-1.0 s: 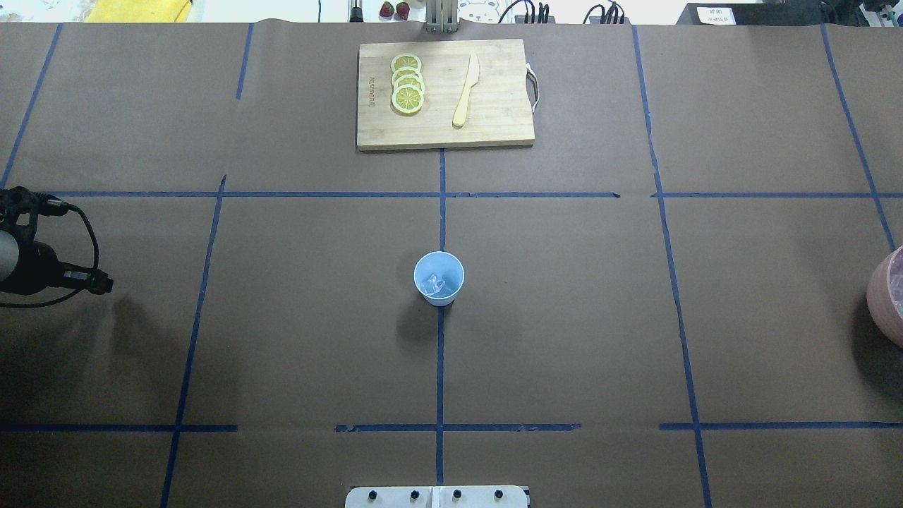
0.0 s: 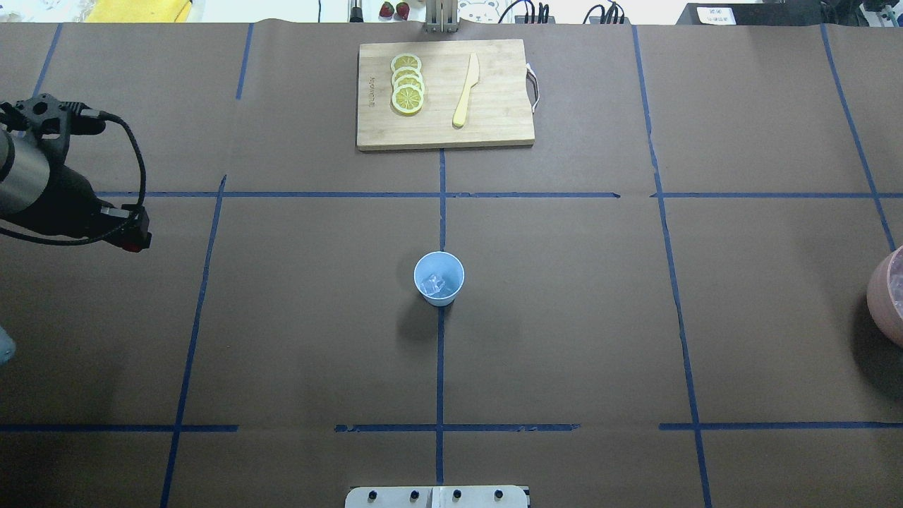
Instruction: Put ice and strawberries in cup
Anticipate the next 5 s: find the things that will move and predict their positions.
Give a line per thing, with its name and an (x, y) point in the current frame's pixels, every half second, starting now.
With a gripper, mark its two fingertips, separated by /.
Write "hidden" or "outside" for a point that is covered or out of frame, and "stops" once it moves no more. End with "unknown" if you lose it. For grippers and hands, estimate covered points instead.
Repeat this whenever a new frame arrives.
red strawberry: (133, 246) (240, 241) (359, 247) (428, 258) (438, 273) (445, 278) stops
robot's left gripper: (129, 241)/(150, 242) (232, 241)/(254, 241) (351, 249)/(371, 246) (425, 262)/(445, 258) (415, 264)/(465, 254) (360, 251)/(420, 250) (163, 196)/(223, 213) outside outside outside outside

